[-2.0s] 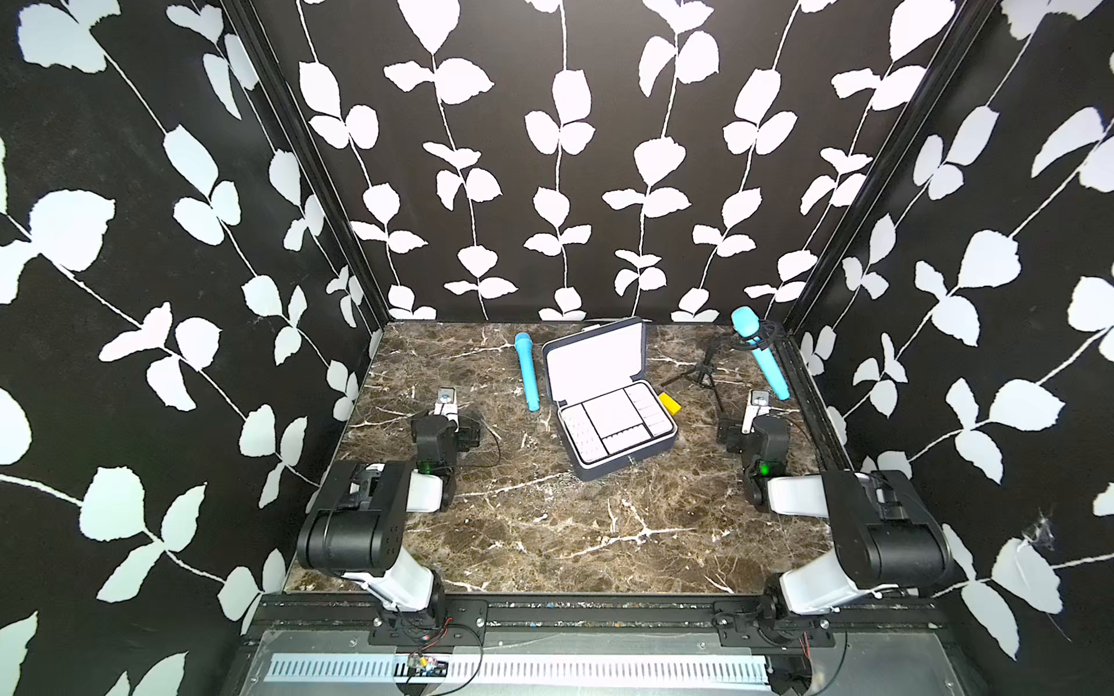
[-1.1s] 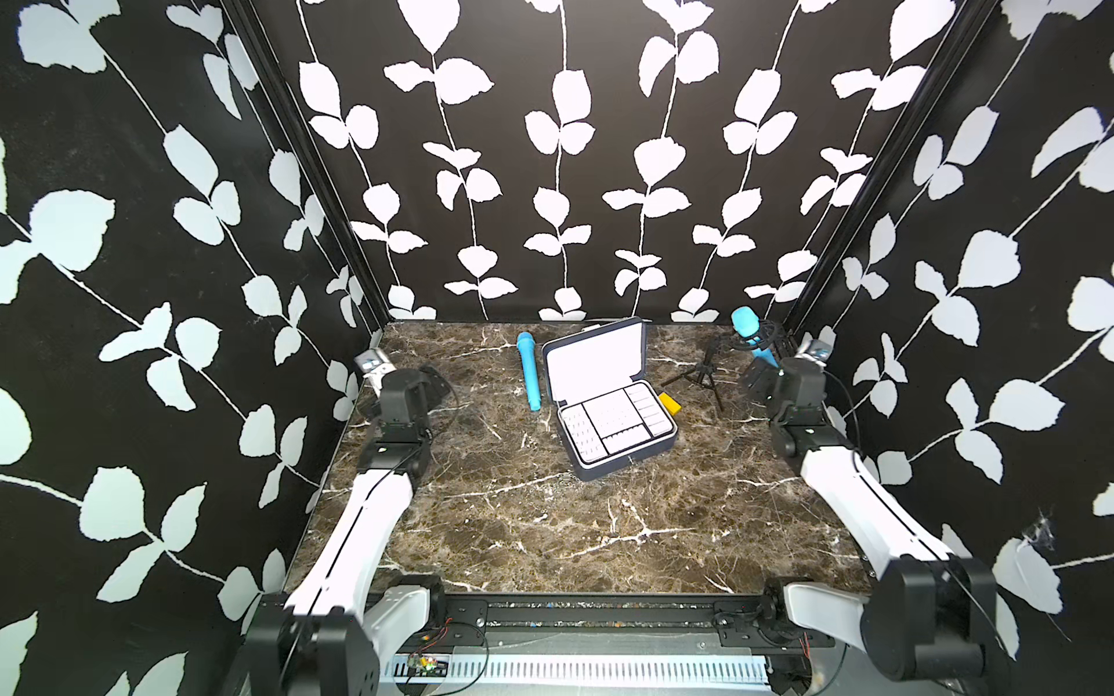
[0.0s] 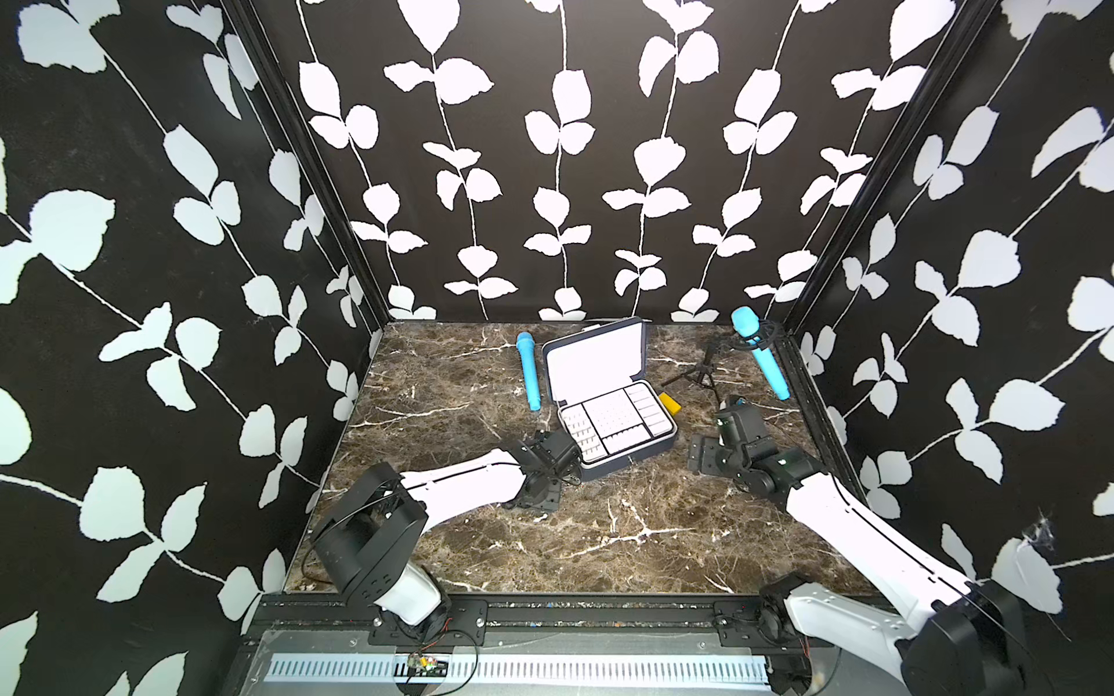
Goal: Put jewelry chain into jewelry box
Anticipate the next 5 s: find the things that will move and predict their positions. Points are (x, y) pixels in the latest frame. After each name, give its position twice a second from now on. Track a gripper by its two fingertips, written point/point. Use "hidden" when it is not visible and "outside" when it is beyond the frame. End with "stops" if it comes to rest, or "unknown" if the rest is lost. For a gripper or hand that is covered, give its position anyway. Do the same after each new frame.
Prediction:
thin silver chain: (538, 519) (538, 519) (538, 519) (538, 519) (538, 519) (542, 500) (552, 475) (555, 457) (558, 443) (561, 432) (564, 424)
robot's left gripper: (528, 496)/(546, 499) (525, 502)/(542, 500) (528, 505)/(540, 500) (527, 508)/(536, 504) (532, 506)/(532, 506) (531, 479)/(531, 479) (530, 444)/(530, 444) (540, 414)/(540, 415) (556, 400)/(556, 401) (565, 387)/(566, 388) (566, 379)/(567, 379)
robot's right gripper: (692, 448)/(735, 455) (693, 447)/(736, 454) (694, 446)/(737, 454) (694, 445)/(737, 454) (696, 444)/(739, 453) (699, 426)/(740, 436) (645, 434)/(673, 426) (620, 441)/(647, 418) (614, 435)/(639, 411) (584, 457)/(601, 436) (568, 455)/(580, 438)

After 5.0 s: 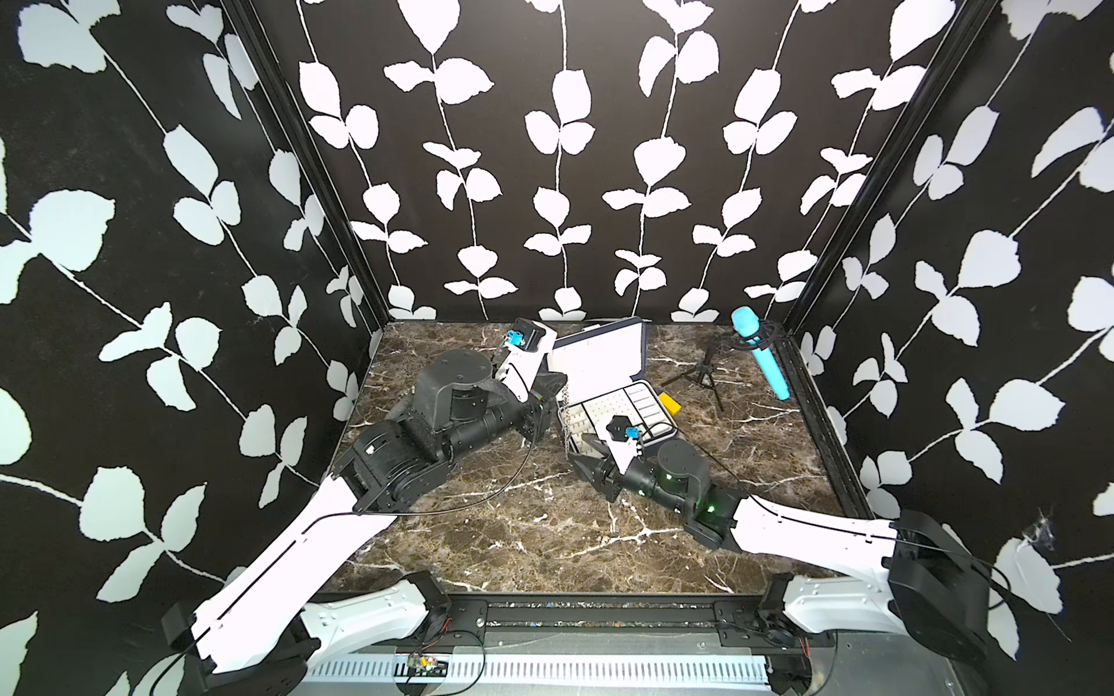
thin silver chain: (564, 425) (566, 423) (566, 423) (564, 423) (566, 423) (568, 422) (571, 419) (571, 418) (574, 425) (590, 441) (611, 454)
robot's left gripper: (566, 379)/(566, 379) (568, 380)/(569, 380) (570, 381)/(570, 381) (570, 379)/(570, 379) (570, 379)/(570, 379) (573, 380)/(574, 381) (574, 379)/(574, 379) (574, 378)/(574, 378) (573, 378)/(573, 378) (573, 410)/(573, 410) (578, 416)/(602, 432)
robot's right gripper: (568, 456)/(580, 439) (567, 443)/(576, 430) (566, 440)/(572, 431) (566, 438)/(571, 432) (566, 439)/(570, 433) (565, 440)/(569, 434) (566, 440)/(570, 433) (570, 439)/(572, 436) (576, 440)/(577, 439) (605, 434)/(605, 433) (617, 431)/(617, 431)

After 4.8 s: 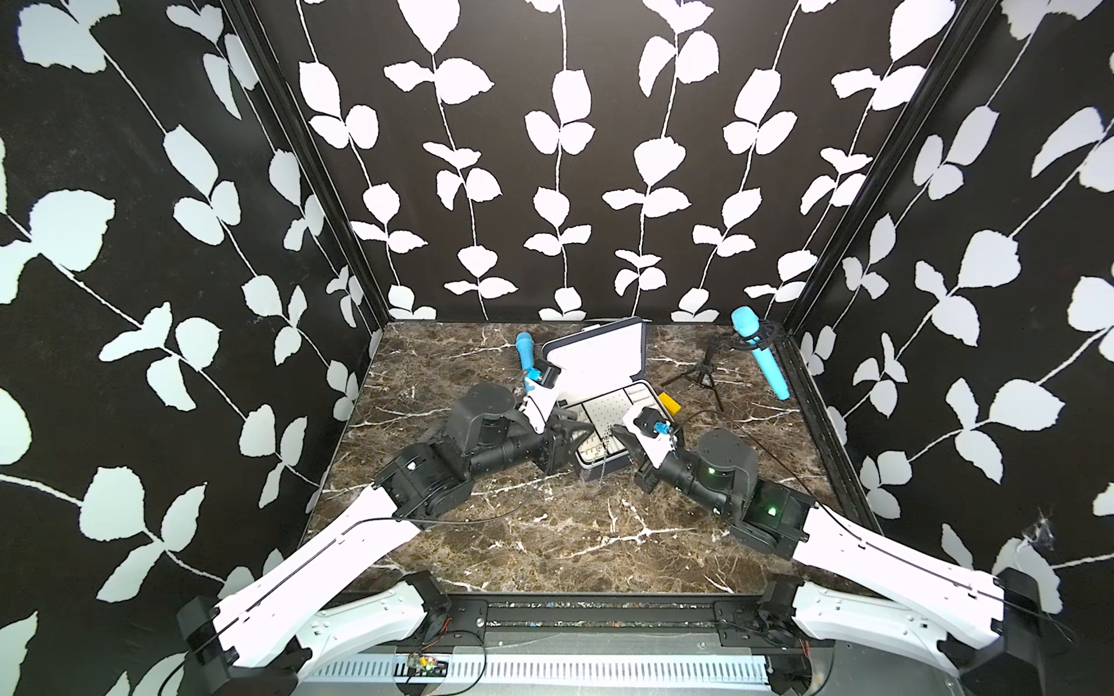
grey jewelry box: (607, 400) (607, 400) (607, 400) (607, 400) (603, 404) (601, 407) (601, 407) (601, 407) (599, 407) (594, 413) (586, 422)
thin silver chain: (606, 452) (618, 456) (630, 459) (642, 463) (642, 464) (655, 466) stops
robot's left gripper: (579, 419)/(594, 429) (552, 415)/(581, 422) (548, 449)/(574, 444) (559, 451)/(579, 447) (561, 455)/(568, 455) (556, 471)/(556, 471) (530, 483)/(552, 486) (555, 457)/(583, 458) (551, 462)/(574, 462) (532, 468)/(553, 467) (515, 475)/(535, 474)
robot's right gripper: (612, 430)/(613, 429) (632, 429)/(633, 429) (655, 435)/(655, 435) (660, 439)/(660, 438) (659, 439)/(659, 438) (667, 439)/(668, 438) stops

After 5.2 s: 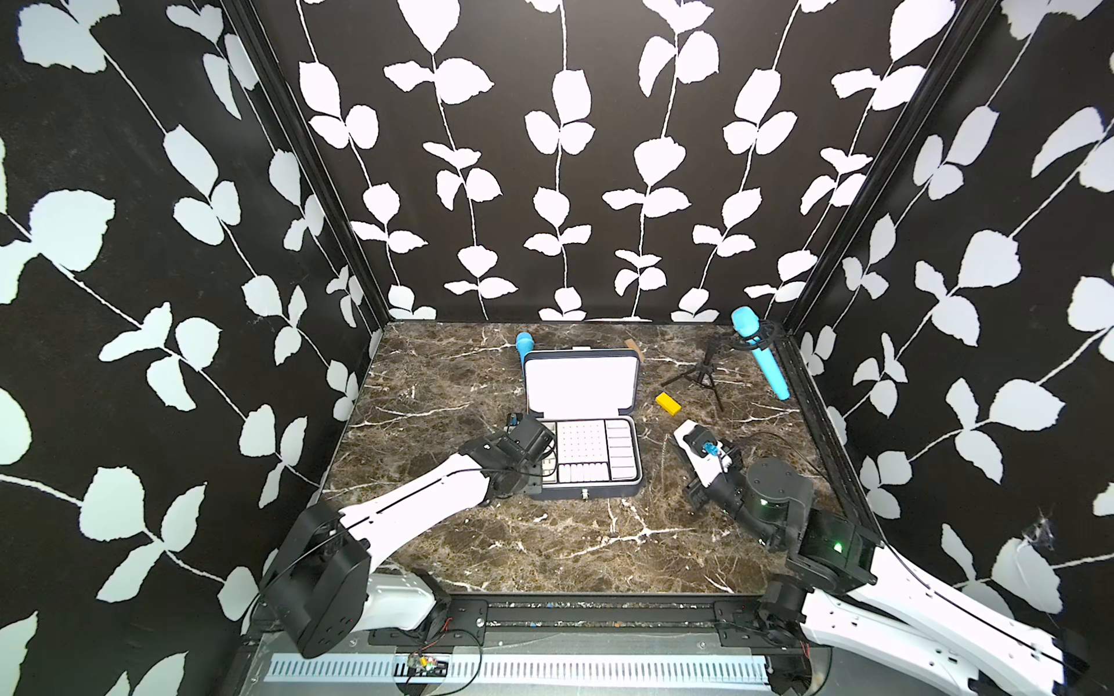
thin silver chain: (651, 468) (644, 459) (630, 445) (628, 445) (631, 445) stops
robot's left gripper: (510, 479)/(533, 478) (531, 407)/(559, 403) (561, 387)/(576, 370) (566, 379)/(576, 361) (566, 378)/(575, 359) (568, 374)/(574, 360) (569, 372)/(574, 362) (572, 371)/(575, 364) (573, 373)/(576, 367) (571, 379)/(575, 373) (561, 386)/(574, 370)
robot's right gripper: (669, 440)/(670, 439) (662, 420)/(663, 419) (633, 417)/(634, 416) (636, 415)/(637, 414) (640, 416)/(641, 415) (645, 416)/(645, 415) (647, 417)/(648, 417) stops

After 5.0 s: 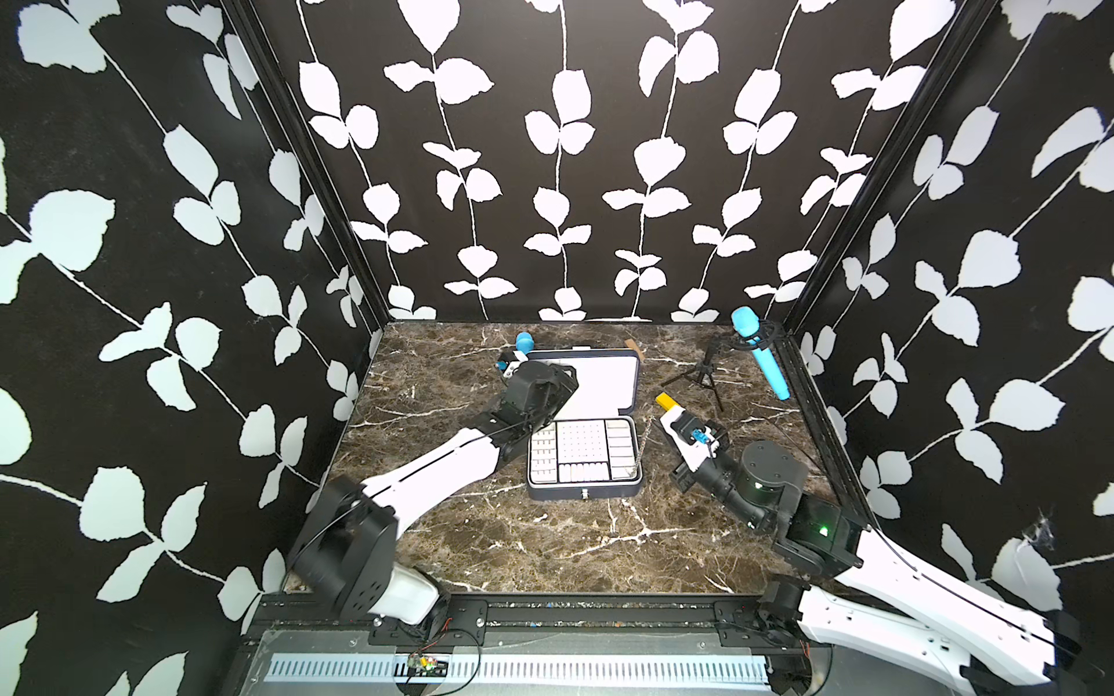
thin silver chain: (639, 449) (642, 468) (656, 489) (654, 494) (659, 499) stops
robot's left gripper: (561, 386)/(574, 370) (574, 380)/(595, 394) (619, 442)/(626, 477) (639, 451)/(644, 485) (650, 464)/(653, 497) (655, 475)/(657, 503) (657, 481)/(658, 507) (658, 491)/(658, 504) stops
robot's right gripper: (654, 421)/(655, 420) (658, 437)/(659, 436) (671, 456)/(671, 454) (672, 456)/(672, 454) (677, 457)/(677, 455) stops

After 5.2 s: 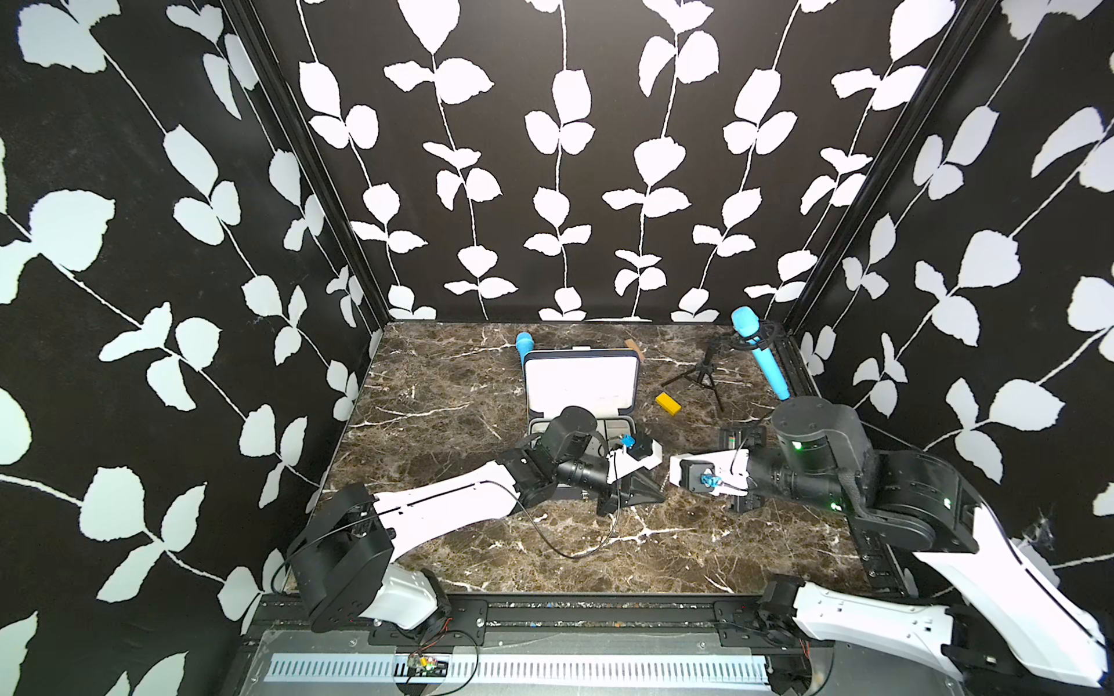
thin silver chain: (667, 499) (659, 486) (640, 458) (609, 420) (601, 386) (600, 379) stops
robot's left gripper: (664, 497)/(664, 502) (665, 496)/(665, 496) (629, 472)/(629, 472) (587, 404)/(587, 405) (569, 367)/(570, 367) stops
robot's right gripper: (682, 456)/(682, 455) (681, 457)/(681, 455) (660, 424)/(660, 423) (624, 385)/(625, 385) (621, 372)/(622, 371) stops

